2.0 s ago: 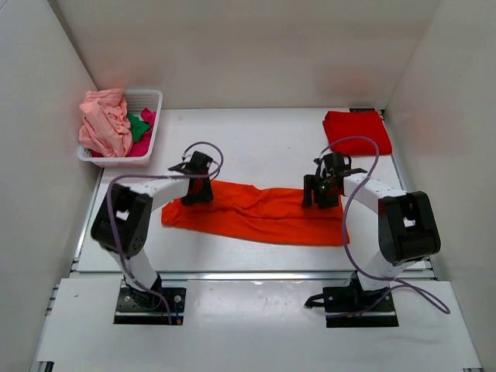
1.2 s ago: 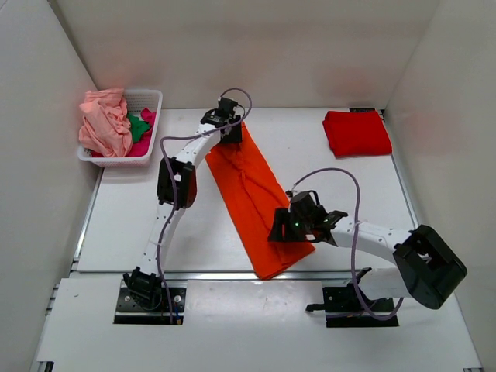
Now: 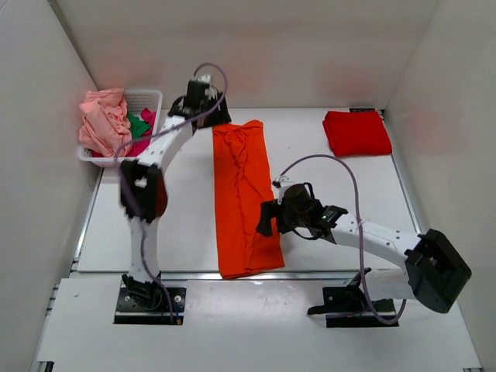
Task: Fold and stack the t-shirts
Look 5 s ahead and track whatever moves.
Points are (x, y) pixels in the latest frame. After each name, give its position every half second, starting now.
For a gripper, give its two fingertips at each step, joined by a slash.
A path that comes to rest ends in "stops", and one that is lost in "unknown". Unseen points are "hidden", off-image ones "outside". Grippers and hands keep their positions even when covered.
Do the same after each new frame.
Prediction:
orange t-shirt: (245, 200) (245, 200) (245, 200) (245, 200) (245, 200) (245, 197) (244, 181) (243, 173) (243, 171) stops
robot's left gripper: (214, 125)/(232, 122) (203, 240)/(222, 238) (215, 258)/(230, 254) (216, 269)/(230, 265) (219, 275)/(219, 275) (227, 259)/(227, 259) (218, 222)/(218, 222) (214, 192)/(214, 192) (214, 178)/(214, 178) (212, 171)/(213, 170) (196, 171)/(210, 163)
robot's right gripper: (259, 229)/(275, 223) (283, 250)/(292, 249) (272, 262)/(281, 261) (268, 265)/(276, 265) (274, 268)/(274, 268) (276, 267)/(276, 267) (274, 224)/(274, 224) (271, 188)/(271, 188) (268, 171)/(268, 171) (262, 165)/(269, 165) (276, 183)/(289, 183)

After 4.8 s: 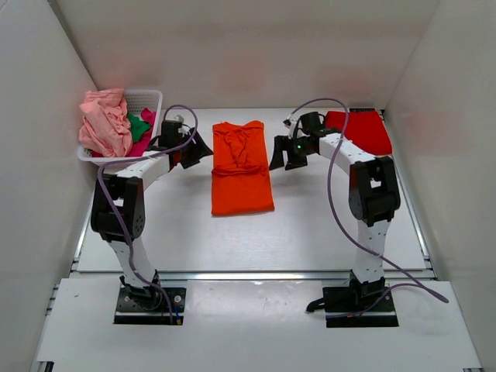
orange t-shirt: (241, 169) (241, 169) (241, 169) (241, 169) (243, 186) (245, 209) (246, 205) (246, 201) (245, 199) (246, 192) (248, 186)
robot's left gripper: (199, 161)/(212, 153) (203, 211)/(218, 205) (207, 215)/(221, 207) (213, 212)/(218, 209) (214, 224)/(214, 224) (215, 246)/(215, 246) (216, 227)/(216, 227) (214, 195)/(214, 195) (213, 181)/(213, 181) (214, 176)/(215, 176) (202, 163)/(210, 155)
robot's right gripper: (270, 169)/(283, 169) (269, 207)/(283, 208) (265, 205)/(276, 207) (268, 207)/(271, 208) (271, 219)/(271, 219) (282, 249)/(282, 249) (283, 234)/(283, 234) (281, 196)/(281, 196) (277, 179)/(277, 179) (273, 168)/(273, 168) (267, 153)/(270, 154)

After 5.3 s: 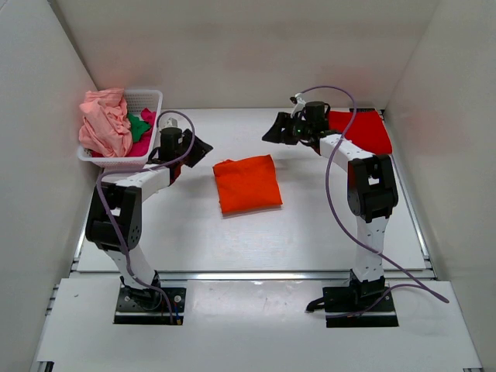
orange t-shirt: (247, 184) (247, 184) (247, 183) (256, 174) (287, 149) (327, 128) (349, 117) (351, 115) (357, 120) (359, 127) (357, 126)
robot's left gripper: (204, 155)/(212, 147) (223, 168)/(231, 163) (225, 172)/(231, 169) (224, 174)/(230, 170) (210, 181)/(219, 175) (206, 180)/(216, 175) (204, 185)/(215, 180) (202, 188)/(213, 183) (202, 189)/(213, 184) stops
robot's right gripper: (264, 139)/(273, 140) (268, 163)/(281, 164) (262, 177)/(277, 180) (262, 188)/(263, 188) (298, 143)/(299, 143) (334, 118)/(335, 118) (357, 123)/(358, 123) (359, 110)/(359, 110) (362, 113)/(363, 113) (371, 131)/(371, 131) (360, 123)/(364, 123)

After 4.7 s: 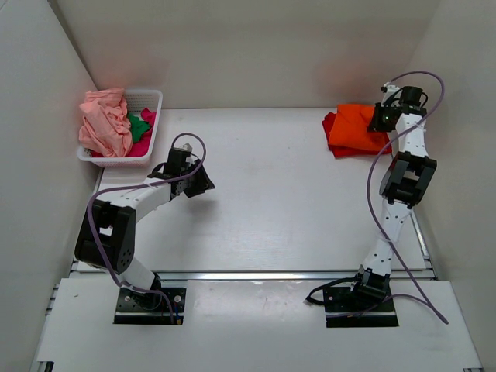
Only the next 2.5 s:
robot's left gripper: (203, 191)/(214, 186) (203, 193)/(214, 188) (202, 195)/(213, 190) (199, 195)/(212, 189) (195, 206)/(208, 202) (188, 217)/(207, 212)
robot's right gripper: (368, 130)/(368, 130) (357, 125)/(370, 122) (364, 99)/(388, 95) (341, 129)/(363, 127) (321, 152)/(346, 151) (320, 174)/(344, 176)

